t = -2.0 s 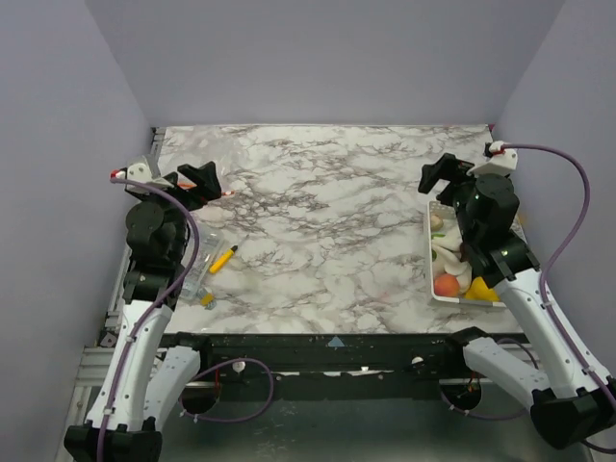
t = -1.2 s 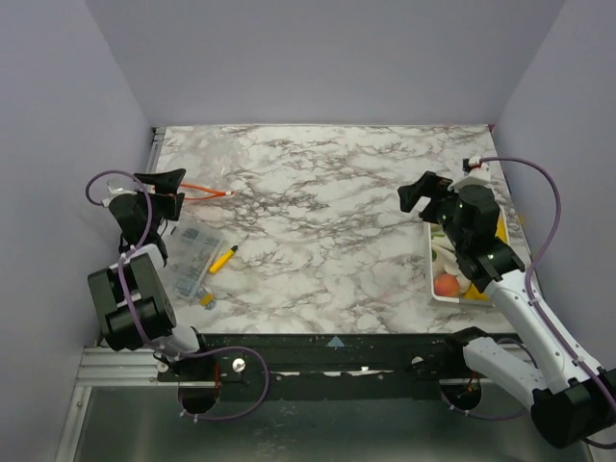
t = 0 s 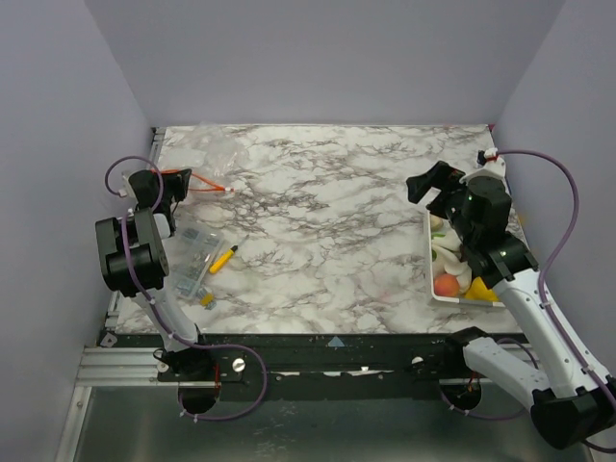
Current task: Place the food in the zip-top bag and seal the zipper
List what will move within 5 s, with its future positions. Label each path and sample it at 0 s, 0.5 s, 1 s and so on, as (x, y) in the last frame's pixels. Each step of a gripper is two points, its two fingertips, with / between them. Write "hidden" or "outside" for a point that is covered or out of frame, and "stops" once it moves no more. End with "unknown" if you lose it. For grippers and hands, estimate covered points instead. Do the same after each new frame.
clear zip-top bag with orange zipper: (209, 159) (230, 170) (246, 181) (261, 189) (278, 192) (293, 192) (305, 193) (311, 194) (301, 199) (297, 203) (293, 209)
robot's left gripper: (186, 171)/(186, 170) (208, 161)/(208, 161) (251, 175)/(251, 175) (275, 189)/(275, 189) (287, 195)/(287, 195) (291, 197)/(297, 197) (260, 173)/(286, 178) (267, 177)/(289, 181) (266, 179)/(284, 182) (267, 184)/(283, 187) (269, 185)/(281, 188)
robot's right gripper: (411, 178)/(441, 190) (370, 200)/(401, 202) (309, 227)/(340, 222) (286, 223)/(310, 218) (280, 219)/(302, 215) (292, 217)/(292, 217) (311, 213)/(311, 213) (305, 214)/(305, 214) (296, 216)/(296, 216) (286, 218)/(286, 218) (284, 220)/(284, 220)

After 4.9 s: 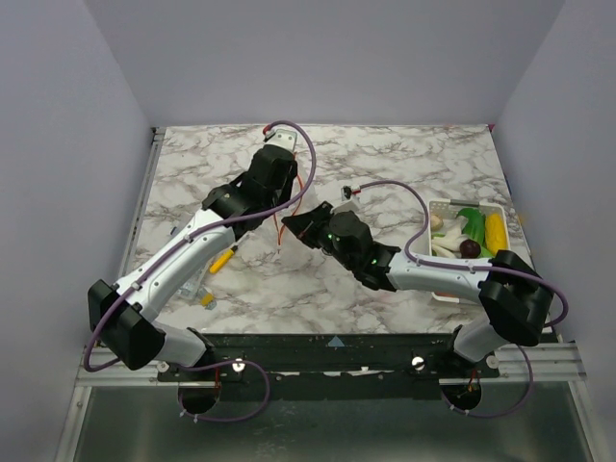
clear zip-top bag with orange zipper: (294, 209) (290, 209) (287, 215) (285, 228) (284, 234) (284, 234) (283, 234) (283, 234) (283, 234) (285, 235) (288, 238)
robot's left gripper: (269, 185)/(282, 188) (270, 187)/(270, 187) (271, 175)/(271, 175) (299, 212)/(299, 212) (304, 216)/(304, 216) (299, 221)/(299, 221) (299, 218)/(299, 218) (294, 217)/(301, 220) (297, 218)/(297, 218) (299, 219)/(299, 219) (304, 223)/(304, 223)
robot's right gripper: (284, 220)/(284, 220) (284, 220)/(284, 220) (298, 219)/(308, 223) (314, 223)/(331, 226) (319, 225)/(320, 225) (321, 225)/(325, 225) (317, 233)/(317, 233) (313, 229)/(313, 229) (331, 226)/(348, 228) (427, 203)/(445, 214) (459, 205)/(475, 220)

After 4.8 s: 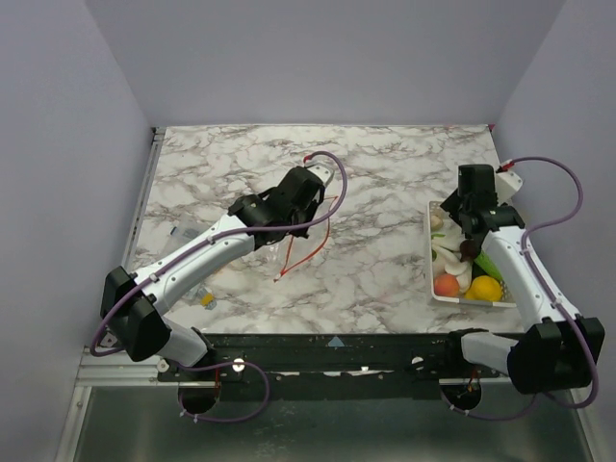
clear zip-top bag with orange zipper: (288, 237) (288, 241) (289, 245) (291, 248) (293, 248) stops
green and white bok choy: hidden hidden (469, 235) (469, 236) (471, 237) (472, 233) (473, 229) (474, 225) (474, 221) (478, 211) (483, 198)
dark purple plum: (470, 248) (470, 248) (470, 248) (470, 249) (471, 250) (469, 252) (468, 275) (468, 285) stops
yellow lemon: (484, 289) (484, 289) (484, 289) (484, 289) (485, 288) (481, 287) (480, 286) (480, 285) (479, 283) (476, 279) (472, 275)
robot's left gripper: (303, 222)/(303, 222) (303, 228)/(303, 228) (303, 232)/(303, 232) (306, 238)/(306, 238) (307, 239)/(307, 239) stops
robot's right gripper: (454, 205)/(470, 220) (467, 205)/(488, 225) (467, 216)/(489, 233) (467, 214)/(481, 224) (478, 216)/(478, 216) (482, 208)/(482, 208) (487, 202)/(487, 202) (488, 197)/(488, 197) (489, 190)/(489, 190) (488, 181)/(488, 181) (499, 176)/(499, 176)

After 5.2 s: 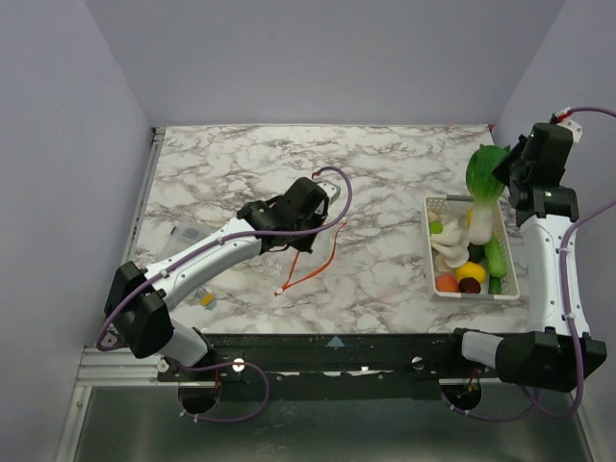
clear zip-top bag with orange zipper: (297, 250) (298, 246) (304, 242) (309, 236) (312, 233) (314, 231) (315, 230) (315, 231) (316, 231) (292, 220) (298, 246)
green and white bok choy: (485, 192) (456, 200) (440, 184) (444, 213) (448, 226) (450, 225) (450, 226) (450, 228) (449, 229) (457, 213) (401, 183)
robot's left gripper: (311, 242)/(311, 242) (308, 237)/(308, 237) (308, 225)/(308, 225) (310, 220)/(310, 220) (307, 211)/(307, 211) (306, 216)/(306, 216) (310, 216)/(310, 216) (310, 216)/(310, 216) (309, 215)/(309, 215) (283, 202)/(283, 202) (314, 228)/(314, 228)
robot's right gripper: (504, 165)/(504, 165) (471, 161)/(471, 161) (453, 176)/(453, 176) (485, 229)/(485, 229) (498, 248)/(498, 248) (499, 231)/(507, 245) (449, 205)/(465, 234) (448, 216)/(456, 246) (455, 228)/(457, 235) (466, 209)/(467, 213) (397, 185)/(399, 186)

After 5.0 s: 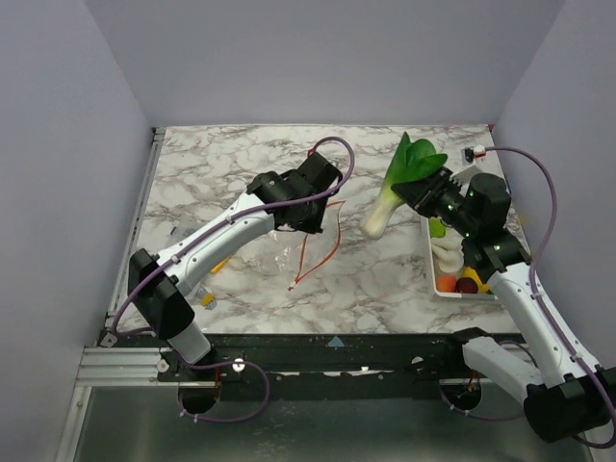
clear zip-top bag with orange zipper: (298, 246) (310, 245) (312, 242) (312, 248) (310, 252) (307, 255) (307, 256) (306, 257) (308, 256) (308, 254) (303, 253)
green and white bok choy: (400, 183) (361, 194) (345, 205) (337, 222) (333, 237) (328, 249) (334, 251) (330, 252) (329, 249) (316, 252) (306, 255)
robot's left gripper: (313, 228)/(313, 228) (324, 224)/(324, 224) (324, 217)/(324, 217) (325, 226)/(325, 226) (331, 219)/(331, 219) (334, 224)/(334, 224) (335, 227)/(335, 227) (337, 231)/(337, 231) (339, 231)/(339, 231) (346, 227)/(346, 227) (341, 232)/(341, 232)
robot's right gripper: (398, 185)/(400, 186) (350, 202)/(353, 201) (340, 211)/(344, 210) (330, 238)/(334, 237) (325, 257)/(349, 256) (333, 241)/(355, 242) (359, 245)/(389, 252) (349, 256)/(369, 259) (346, 249)/(348, 248) (330, 241)/(330, 241) (322, 243)/(333, 242)

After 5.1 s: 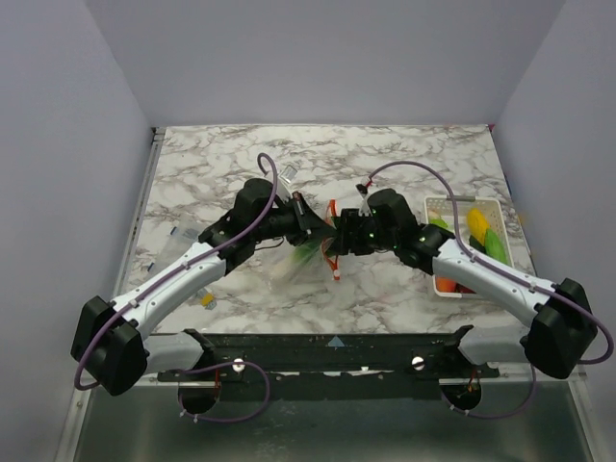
clear zip-top bag with orange zipper: (301, 253) (292, 256) (297, 258) (302, 259) (309, 256) (320, 251) (313, 252) (314, 260) (301, 254) (298, 247) (297, 237)
green and white bok choy: (304, 256) (302, 258) (309, 259) (315, 260) (318, 257) (321, 252) (312, 253) (311, 263) (297, 256) (296, 251) (298, 240)
robot's left gripper: (336, 231)/(336, 231) (329, 230)/(329, 230) (331, 228)/(331, 228) (331, 235)/(331, 235) (321, 232)/(321, 232) (313, 227)/(313, 227) (310, 231)/(310, 231) (302, 231)/(302, 231) (298, 224)/(298, 224) (298, 214)/(298, 214) (295, 208)/(295, 208)
robot's right gripper: (326, 246)/(340, 245) (353, 249)/(370, 253) (343, 234)/(355, 230) (332, 223)/(338, 217) (327, 199)/(327, 199) (330, 205)/(330, 205) (326, 205)/(326, 205) (329, 216)/(329, 216) (321, 214)/(327, 215) (329, 223)/(351, 224) (418, 212)/(445, 226)

